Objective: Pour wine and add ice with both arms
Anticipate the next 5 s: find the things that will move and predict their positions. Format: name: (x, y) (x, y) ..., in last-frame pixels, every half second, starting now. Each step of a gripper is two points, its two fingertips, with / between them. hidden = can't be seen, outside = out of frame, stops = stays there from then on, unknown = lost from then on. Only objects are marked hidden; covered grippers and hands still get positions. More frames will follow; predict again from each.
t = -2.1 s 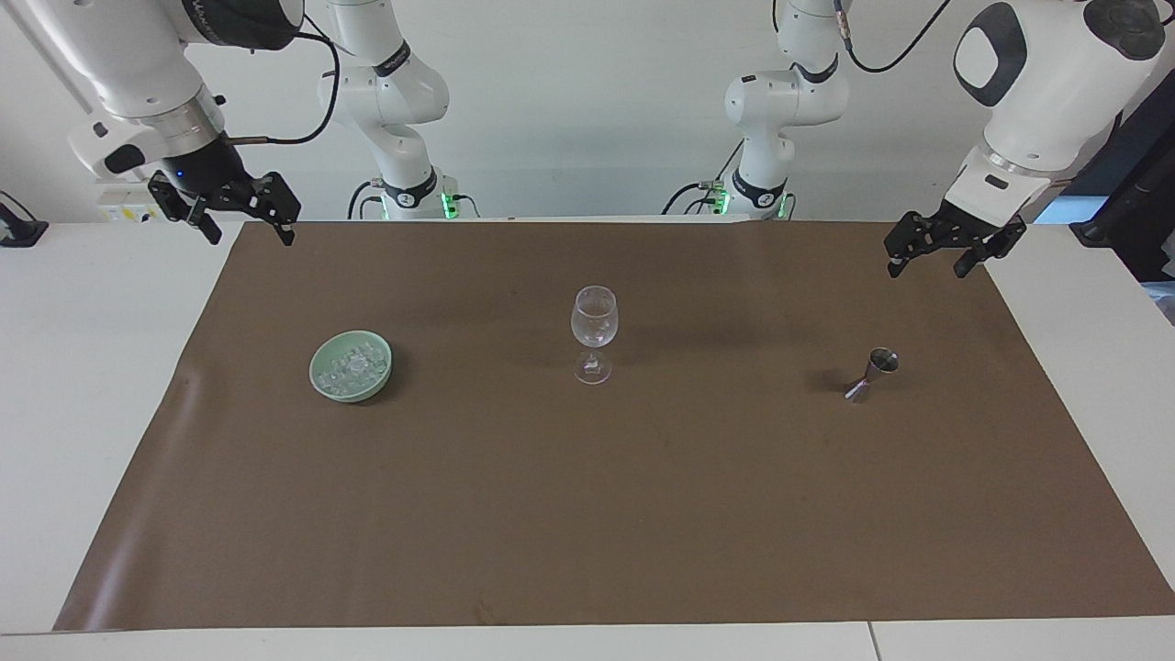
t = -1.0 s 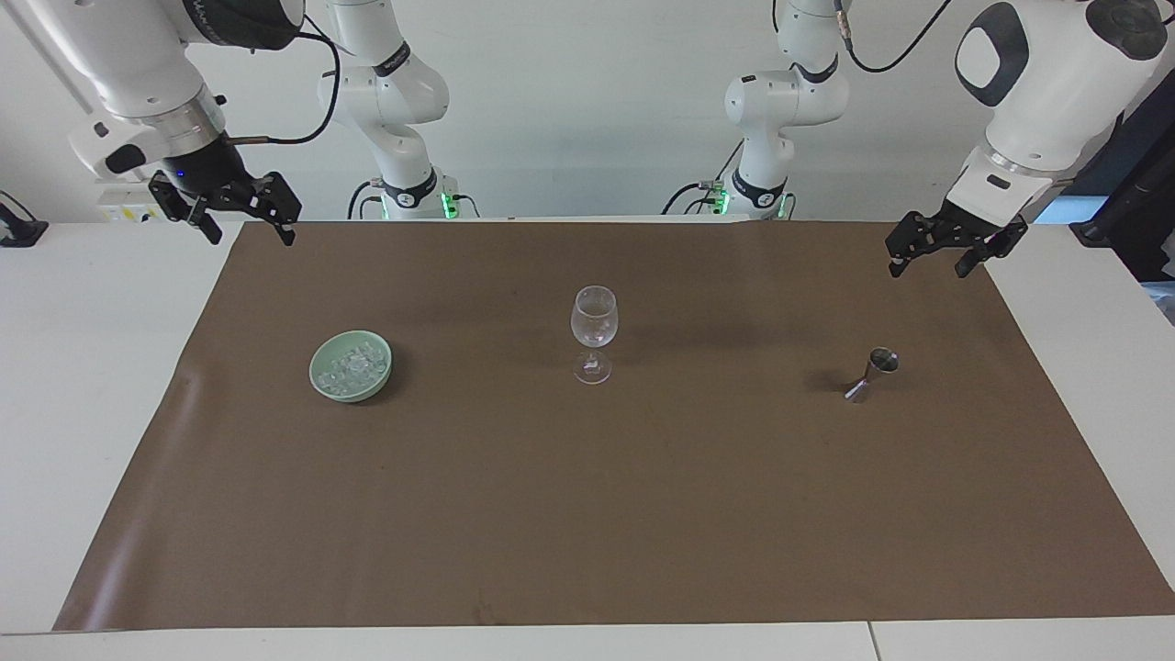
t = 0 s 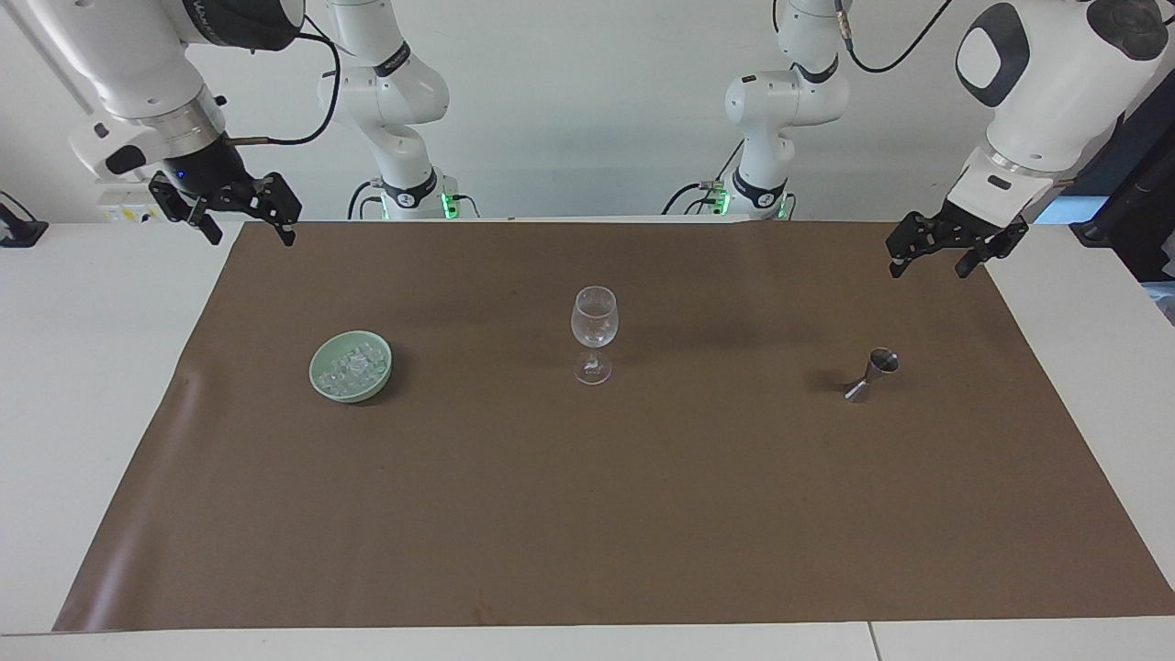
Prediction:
robot's left gripper: (897, 274)/(960, 274) (897, 274)/(960, 274) (897, 274)/(960, 274) (897, 274)/(960, 274) (896, 274)/(958, 275) (909, 317)/(964, 310) (935, 377)/(952, 340) (961, 417)/(950, 371) (929, 399)/(907, 356) (898, 389)/(870, 348) (899, 398)/(865, 359)

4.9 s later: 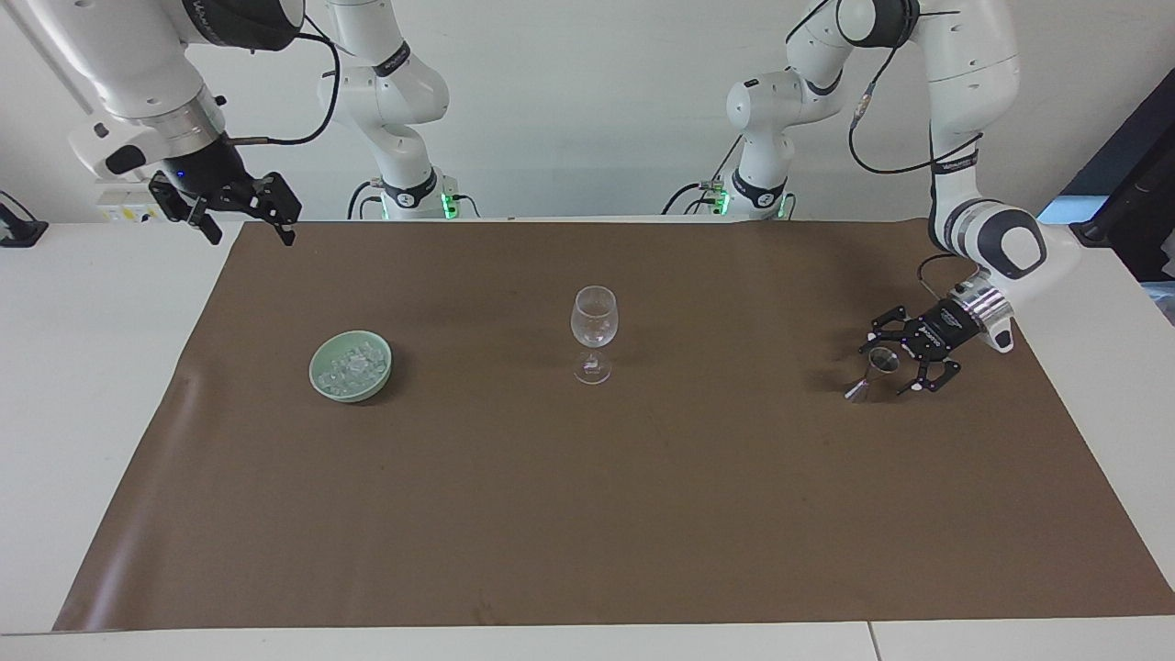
metal jigger: (872, 375) (872, 375) (872, 375) (873, 375) (864, 358) (845, 327) (765, 302) (660, 290) (641, 288) (639, 298) (644, 303)
robot's left gripper: (900, 398)/(866, 359) (888, 406)/(852, 367) (887, 405)/(852, 368) (877, 393)/(868, 384) (881, 380)/(871, 371) (843, 342)/(835, 332) (765, 317)/(758, 306) (661, 305)/(657, 295) (642, 301)/(640, 292) (639, 310)/(639, 301) (645, 315)/(646, 307)

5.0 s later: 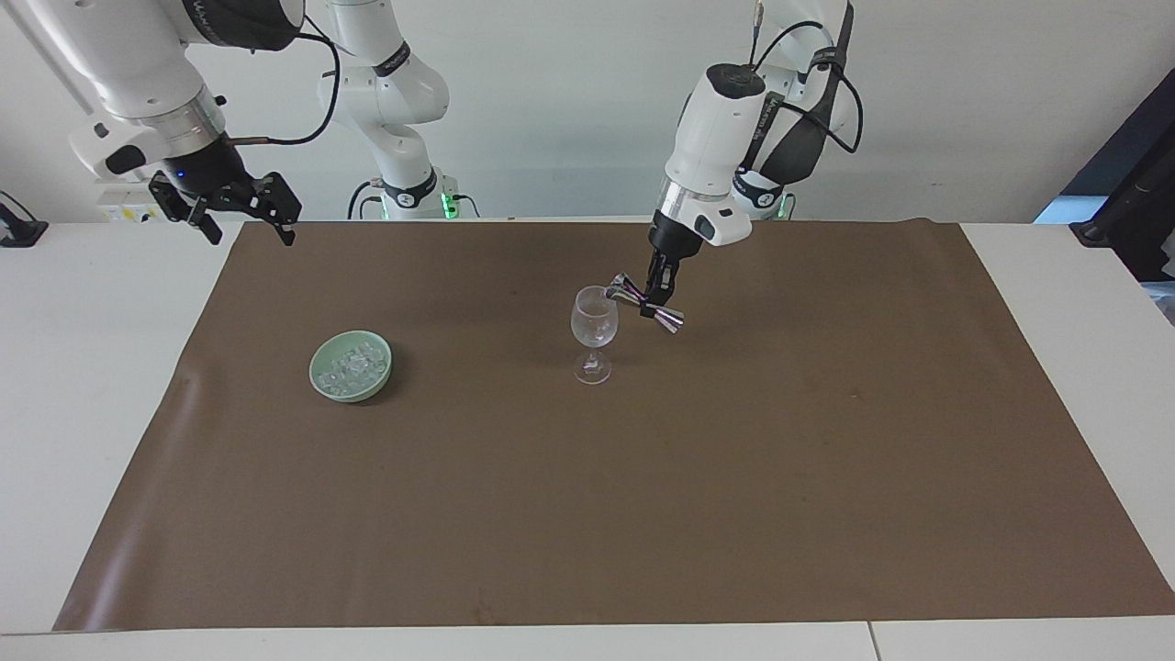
metal jigger: (644, 303) (645, 304) (648, 306) (643, 304) (640, 306) (632, 297) (636, 298) (647, 302) (700, 317) (830, 346) (899, 378)
robot's left gripper: (645, 315)/(646, 307) (646, 315)/(647, 307) (648, 315)/(651, 309) (644, 312)/(648, 306) (641, 315)/(646, 310) (632, 305)/(639, 301) (636, 305)/(641, 300) (646, 310)/(648, 302) (708, 335)/(704, 325) (836, 369)/(828, 358) (910, 403)/(899, 393)
robot's right gripper: (219, 238)/(287, 240) (219, 238)/(287, 240) (219, 238)/(287, 240) (219, 238)/(287, 240) (219, 238)/(287, 240) (217, 238)/(284, 240) (221, 239)/(287, 241) (266, 283)/(325, 282) (316, 340)/(368, 337) (331, 365)/(370, 362) (334, 368)/(367, 364)

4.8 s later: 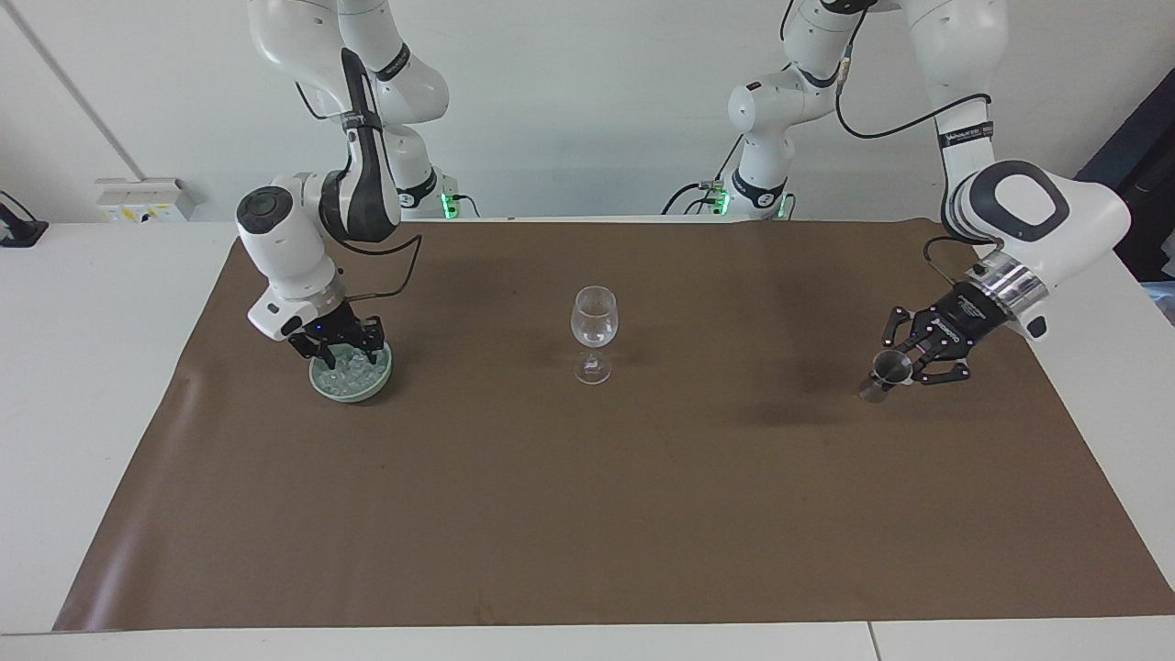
metal jigger: (887, 373) (911, 384) (889, 381) (879, 382) stops
clear ice cube: (352, 365) (352, 365) (352, 365) (352, 365) (352, 365) (351, 365) (351, 352) (412, 320) (527, 285) (583, 290) (593, 298)
robot's left gripper: (888, 393)/(878, 383) (907, 402)/(896, 393) (889, 399)/(878, 391) (883, 399)/(872, 391) (880, 398)/(868, 390) (905, 399)/(859, 370) (889, 379)/(851, 345) (913, 371)/(881, 336) (939, 361)/(920, 324) (972, 339)/(967, 303) (905, 328)/(935, 301)
robot's right gripper: (332, 368)/(370, 364) (337, 368)/(365, 365) (337, 369)/(365, 366) (338, 370)/(364, 367) (345, 370)/(358, 369) (343, 371)/(357, 369) (340, 357)/(355, 355) (401, 326)/(418, 324) (521, 289)/(537, 287) (583, 295)/(598, 293) (584, 311)/(599, 310)

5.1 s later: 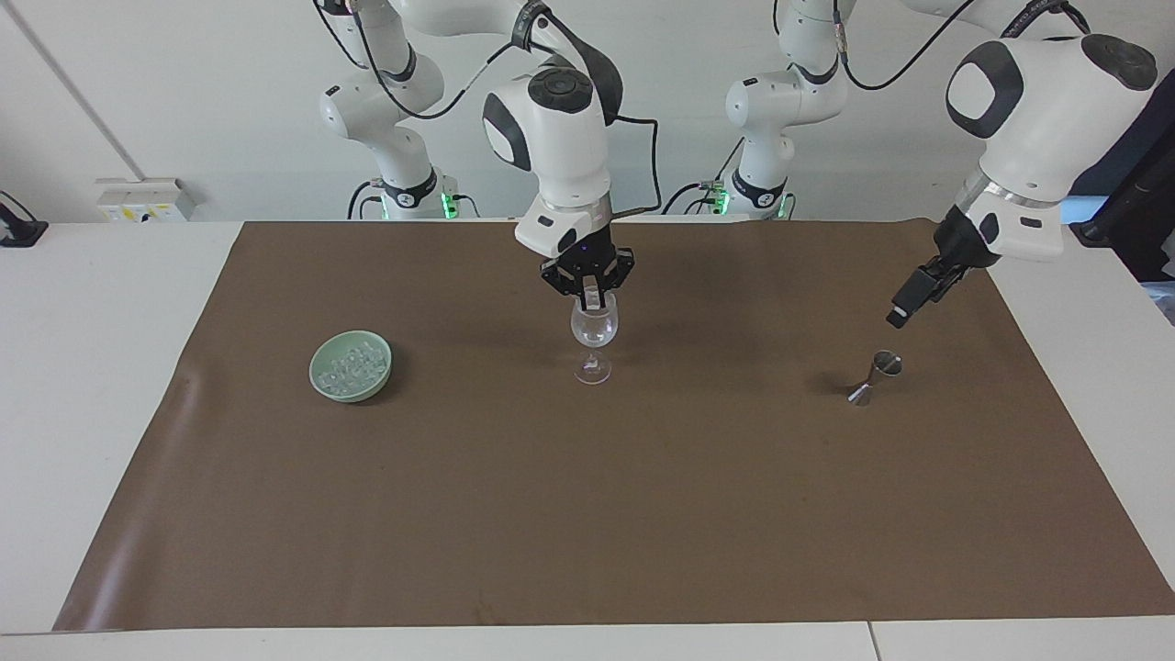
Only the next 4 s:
clear ice cube: (593, 299) (595, 325) (595, 335) stops
robot's left gripper: (897, 324)/(932, 301) (892, 279)/(946, 273) (900, 236)/(960, 235) (893, 240)/(953, 239) stops
robot's right gripper: (585, 310)/(600, 308) (580, 307)/(606, 305) (571, 291)/(600, 288) (453, 300)/(505, 306) (319, 279)/(383, 289) (239, 233)/(304, 241) (224, 218)/(289, 224) (219, 225)/(285, 232) (217, 225)/(283, 232)

